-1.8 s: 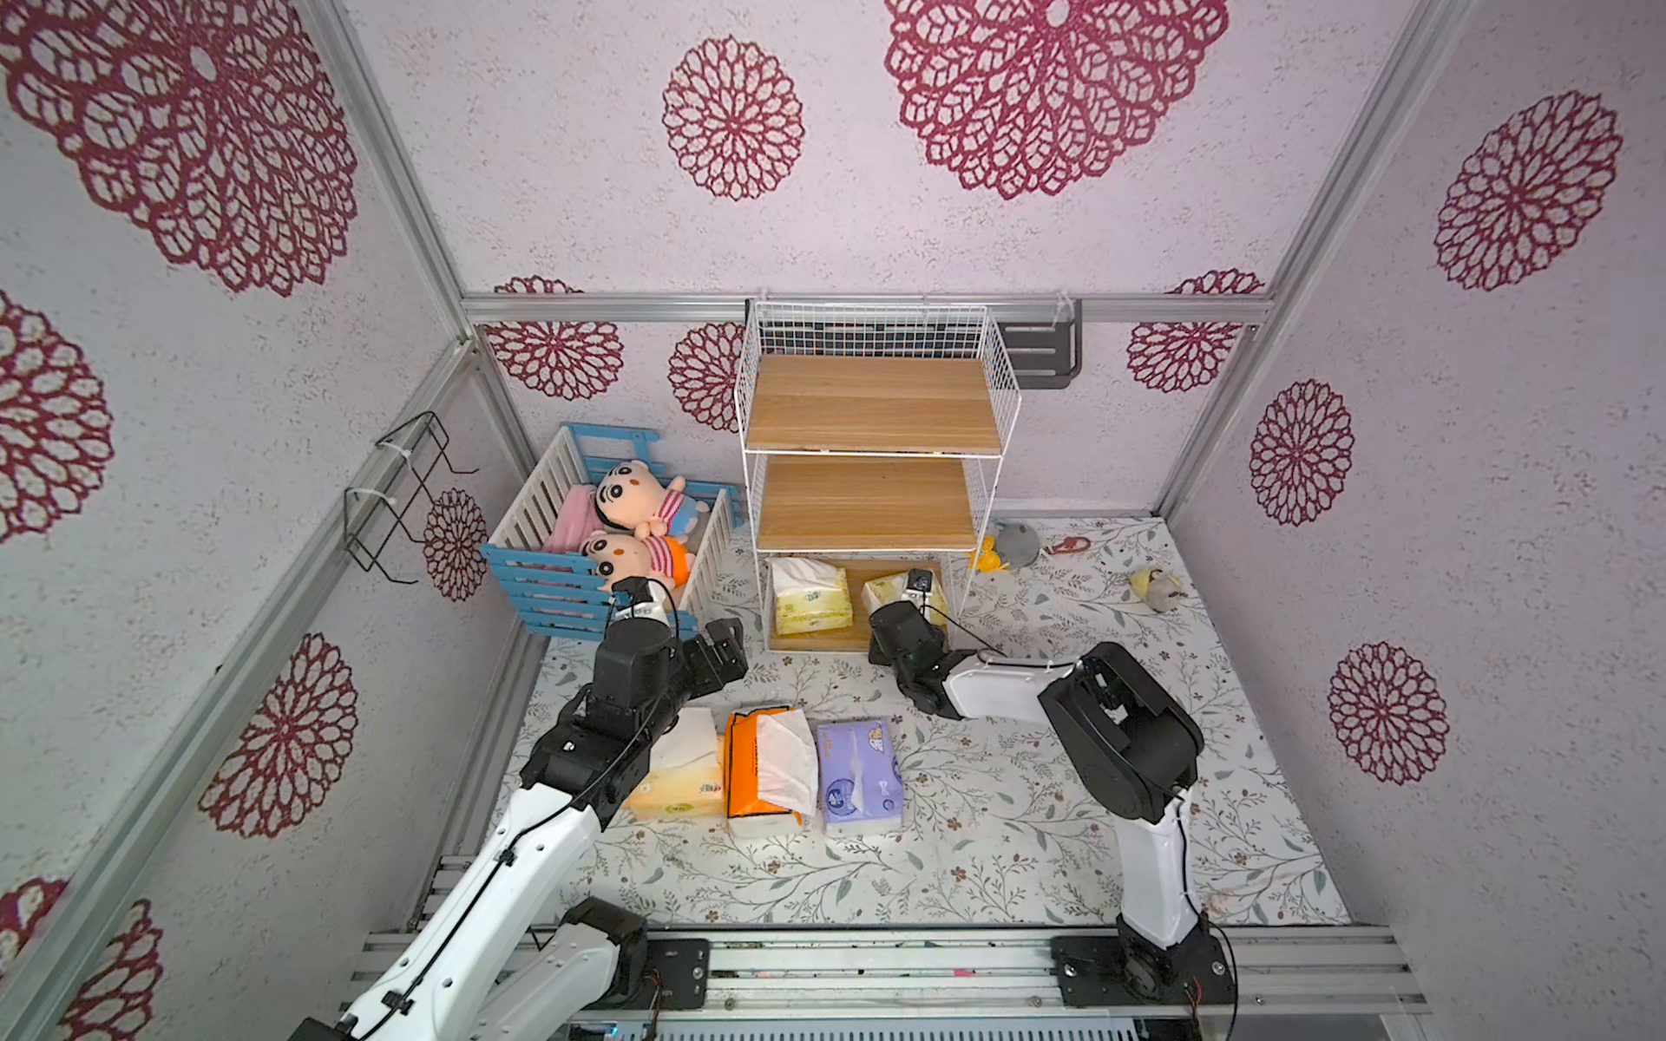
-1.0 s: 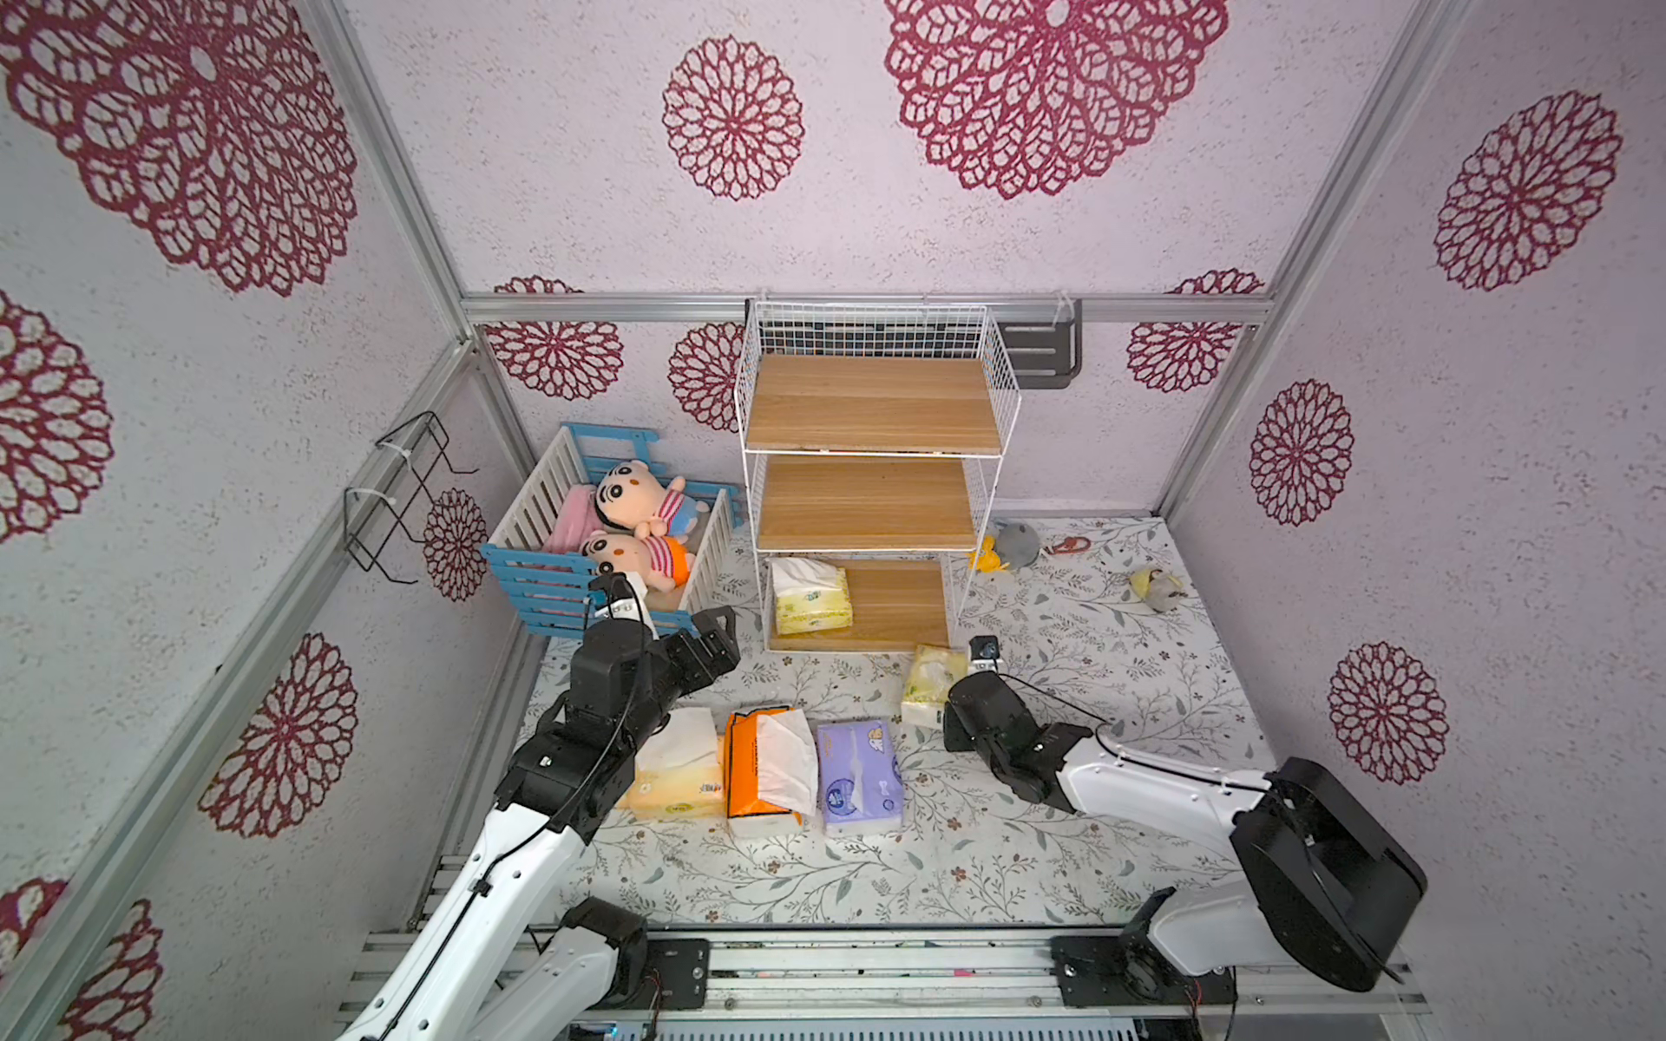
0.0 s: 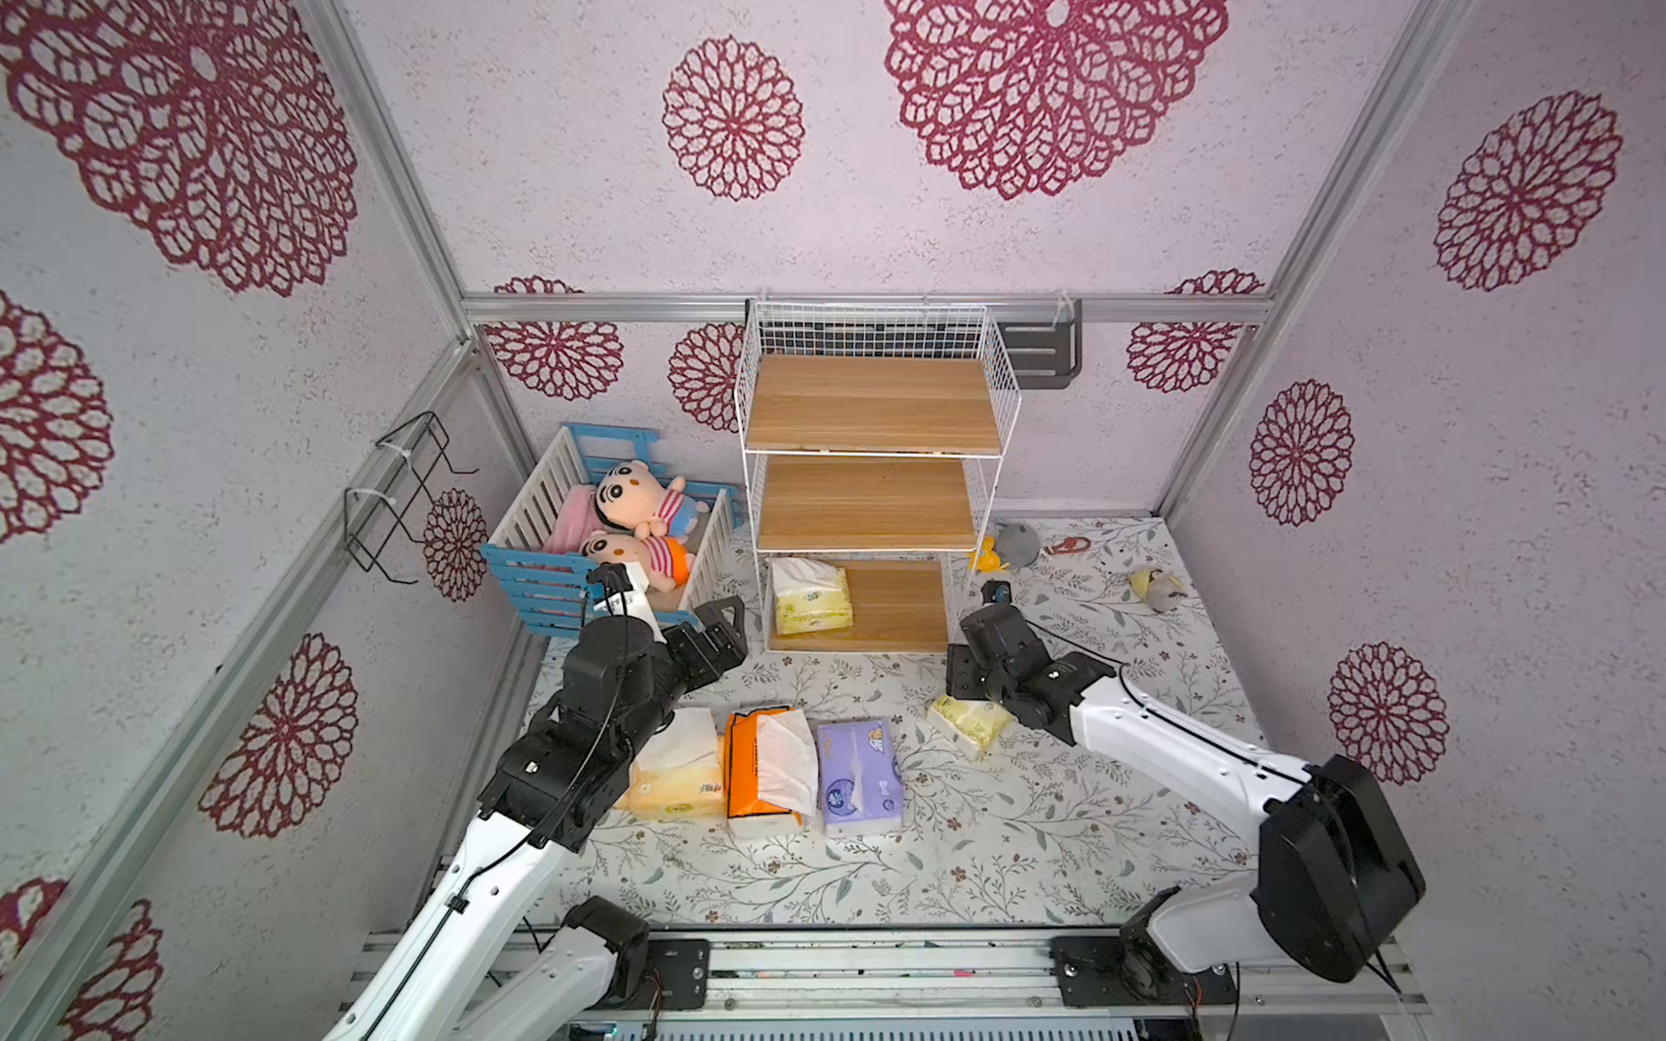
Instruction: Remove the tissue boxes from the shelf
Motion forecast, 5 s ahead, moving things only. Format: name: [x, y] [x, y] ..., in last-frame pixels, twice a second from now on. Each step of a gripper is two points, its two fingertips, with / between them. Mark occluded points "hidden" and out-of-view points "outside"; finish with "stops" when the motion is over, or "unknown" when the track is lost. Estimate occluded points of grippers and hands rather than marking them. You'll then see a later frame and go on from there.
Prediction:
yellow tissue pack: [974, 718] [973, 725] [985, 744] [990, 749] [1005, 761] stops
robot's left gripper: [680, 631]/[740, 602] [686, 630]/[750, 604] [683, 630]/[747, 605] [691, 632]/[755, 607] [687, 641]/[750, 615] [693, 647]/[755, 620] [689, 644]/[751, 618] [696, 635]/[759, 610] stops
robot's right gripper: [952, 662]/[994, 664] [927, 677]/[968, 675] [945, 724]/[986, 718] [954, 688]/[998, 683] [934, 716]/[968, 707] [967, 737]/[1004, 730] [874, 673]/[909, 667] [842, 637]/[877, 636] [841, 620]/[878, 618] [826, 608]/[858, 606] [837, 605]/[844, 604]

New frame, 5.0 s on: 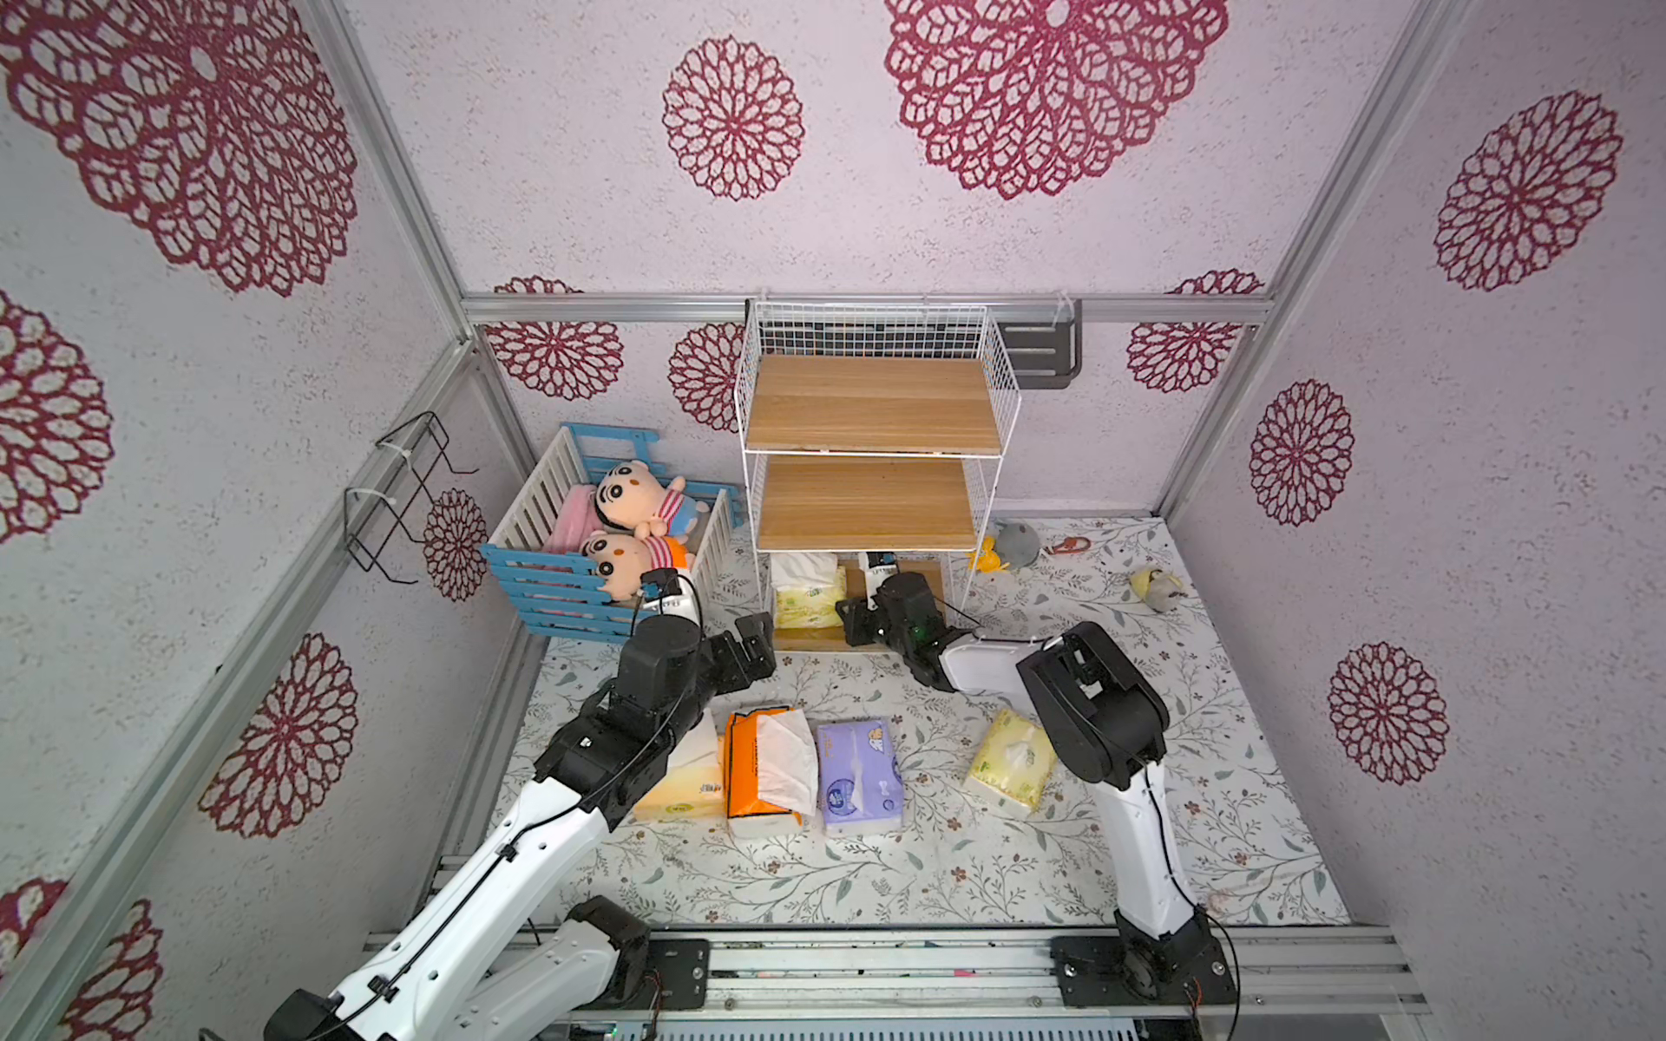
yellow pack with white tissue: [807, 588] [820, 619] [862, 671] [912, 688] [932, 701] [942, 712] stops
robot's left gripper: [703, 636]/[768, 618] [693, 639]/[757, 618] [689, 635]/[752, 611] [695, 627]/[757, 604] [693, 619]/[757, 595] [671, 611]/[740, 589] [571, 648]/[655, 619] [567, 659]/[645, 642] [561, 688]/[631, 665] [573, 664]/[640, 646] [579, 647]/[645, 632]
robot's right gripper: [837, 605]/[844, 604] [854, 634]/[859, 633] [902, 683]/[907, 682] [952, 714]/[956, 714] [976, 736]/[979, 736] [943, 744]/[1000, 742] [976, 623]/[1045, 623] [1075, 609]/[1145, 624] [1086, 626]/[1157, 639] [1092, 628]/[1165, 641] [1075, 660]/[1144, 672]

